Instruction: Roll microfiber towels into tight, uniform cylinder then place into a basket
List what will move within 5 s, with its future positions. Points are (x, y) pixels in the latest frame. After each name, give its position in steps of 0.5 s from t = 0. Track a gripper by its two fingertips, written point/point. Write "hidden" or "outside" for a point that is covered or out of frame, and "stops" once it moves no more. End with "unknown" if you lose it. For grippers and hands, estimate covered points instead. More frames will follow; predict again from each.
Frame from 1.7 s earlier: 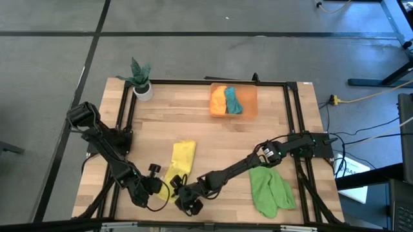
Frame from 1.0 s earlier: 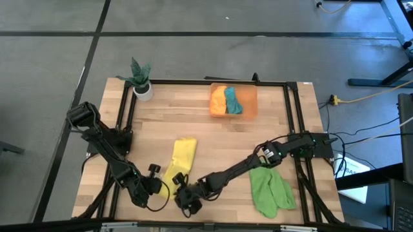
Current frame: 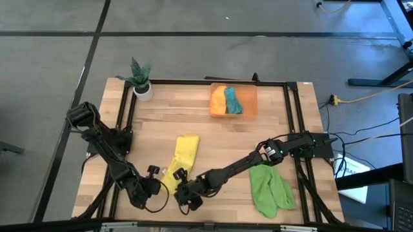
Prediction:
yellow microfiber towel: (182, 163) (182, 164) (182, 165) (183, 165) (183, 165) (183, 165) (184, 168) (186, 173) (192, 164) (195, 157) (195, 150)
robot's left gripper: (159, 190)/(157, 193) (161, 184)/(159, 188) (157, 189)/(155, 193) (162, 188)/(160, 192) (166, 187)/(165, 190) (164, 190)/(164, 190) (167, 195)/(167, 195) (170, 199)/(170, 199) (177, 187)/(177, 187) (181, 174)/(181, 174) (184, 167)/(184, 167)
robot's right gripper: (176, 190)/(176, 190) (174, 191)/(174, 191) (174, 189)/(174, 189) (174, 189)/(174, 189) (173, 189)/(173, 189) (179, 193)/(179, 193) (184, 200)/(184, 200) (184, 205)/(184, 205) (193, 188)/(193, 188) (198, 178)/(199, 178) (202, 167)/(202, 167)

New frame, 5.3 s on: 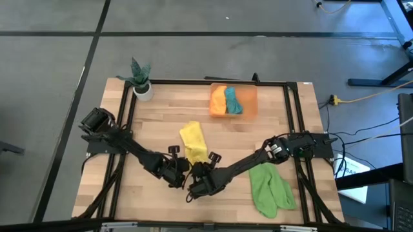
yellow microfiber towel: (195, 148) (195, 148) (195, 148) (195, 147) (194, 142) (192, 134) (190, 140) (189, 151) (190, 161) (191, 171) (191, 174)
robot's left gripper: (184, 165)/(184, 165) (185, 165)/(185, 165) (185, 162)/(185, 165) (178, 164)/(178, 167) (169, 171)/(169, 174) (166, 175)/(166, 178) (166, 175)/(166, 178) (168, 169)/(168, 173) (179, 174)/(178, 176) (176, 166)/(175, 169) (178, 160)/(177, 162)
robot's right gripper: (203, 166)/(203, 166) (202, 168)/(203, 166) (202, 171)/(204, 165) (200, 173)/(203, 166) (199, 161)/(202, 154) (200, 150)/(203, 144) (201, 155)/(204, 149) (207, 184)/(208, 177) (209, 195)/(209, 188) (210, 198)/(210, 190) (210, 198)/(209, 191)

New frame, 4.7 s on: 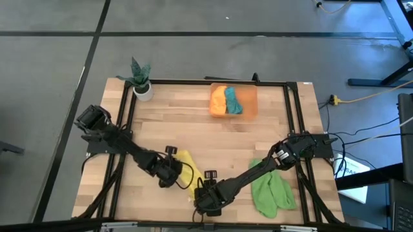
yellow microfiber towel: (191, 175) (192, 174) (193, 175) (194, 178) (195, 178) (194, 178) (193, 177) (192, 175) (189, 171) (187, 168) (186, 167)
robot's right gripper: (210, 199)/(210, 191) (209, 197)/(208, 190) (206, 198)/(205, 191) (210, 214)/(208, 207) (216, 204)/(214, 197) (209, 203)/(207, 196) (206, 198)/(206, 197) (197, 185)/(197, 185) (196, 176)/(196, 175) (199, 174)/(199, 172) (198, 174)/(198, 173)

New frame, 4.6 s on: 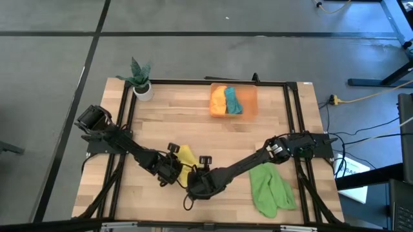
robot's left gripper: (177, 161)/(177, 163) (173, 163)/(172, 165) (170, 172)/(169, 174) (163, 179)/(162, 181) (162, 180)/(161, 182) (162, 180)/(161, 183) (162, 180)/(161, 183) (162, 180)/(161, 183) (162, 181)/(161, 183) (163, 181)/(162, 184) (167, 174)/(166, 176)
robot's right gripper: (199, 174)/(199, 173) (198, 174)/(198, 173) (199, 175)/(199, 174) (197, 175)/(198, 170) (194, 173)/(194, 167) (193, 165)/(194, 159) (196, 170)/(196, 164) (202, 190)/(200, 185) (201, 181)/(199, 176) (200, 180)/(200, 179) (199, 189)/(199, 189)

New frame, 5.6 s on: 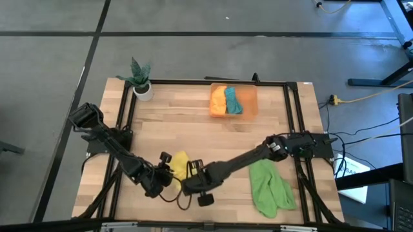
yellow microfiber towel: (182, 169) (172, 164) (170, 164) (172, 170) (174, 177) (176, 182) (177, 182) (177, 182) (176, 183) stops
robot's left gripper: (173, 172)/(173, 174) (175, 175)/(174, 177) (170, 172)/(169, 174) (169, 168)/(168, 170) (172, 178)/(171, 181) (172, 179)/(171, 181) (171, 183)/(170, 185) (173, 187)/(171, 189) (177, 191)/(175, 193) (176, 191)/(174, 193) (167, 189)/(166, 192)
robot's right gripper: (196, 185)/(196, 185) (187, 175)/(187, 175) (184, 174)/(184, 174) (194, 190)/(194, 190) (194, 198)/(194, 198) (183, 184)/(183, 183) (186, 185)/(186, 184) (186, 185)/(186, 184) (183, 182)/(183, 182) (180, 180)/(180, 180) (180, 178)/(180, 178)

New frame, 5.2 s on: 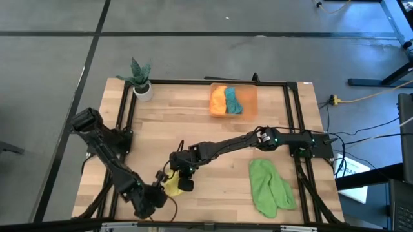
yellow microfiber towel: (174, 181) (176, 179) (176, 178) (176, 177) (176, 176) (176, 174) (176, 174) (176, 173) (176, 172) stops
robot's left gripper: (165, 195)/(164, 198) (175, 184)/(174, 187) (170, 179)/(170, 181) (170, 178)/(170, 181) (172, 176)/(171, 178) (173, 174)/(172, 176) stops
robot's right gripper: (180, 178)/(180, 178) (181, 178)/(181, 177) (183, 178)/(183, 178) (183, 181)/(182, 178) (188, 177)/(186, 171) (188, 185)/(184, 180) (187, 186)/(184, 181) (189, 185)/(186, 180) (189, 184)/(186, 179) (189, 181)/(187, 179) (187, 176)/(187, 175)

